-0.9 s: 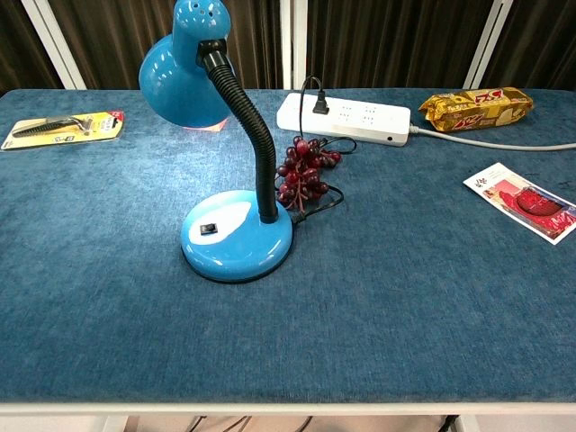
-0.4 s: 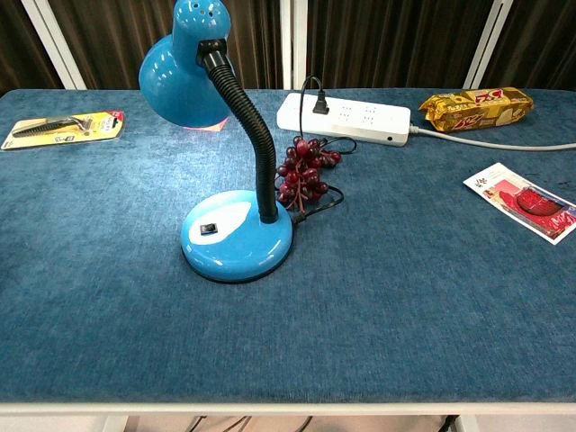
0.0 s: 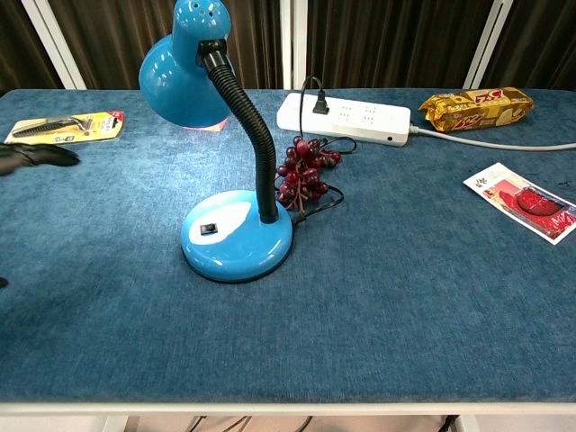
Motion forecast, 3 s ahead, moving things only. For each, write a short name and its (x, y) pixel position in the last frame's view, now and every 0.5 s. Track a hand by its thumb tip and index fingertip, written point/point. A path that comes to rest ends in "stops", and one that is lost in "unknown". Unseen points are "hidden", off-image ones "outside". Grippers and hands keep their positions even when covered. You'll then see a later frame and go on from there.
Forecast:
five-fingered robot hand: (6, 283)/(78, 161) (107, 319)/(180, 208) (136, 325)/(204, 220) (141, 325)/(209, 220) (153, 327)/(219, 224) (160, 328)/(223, 226) (164, 326)/(225, 227)

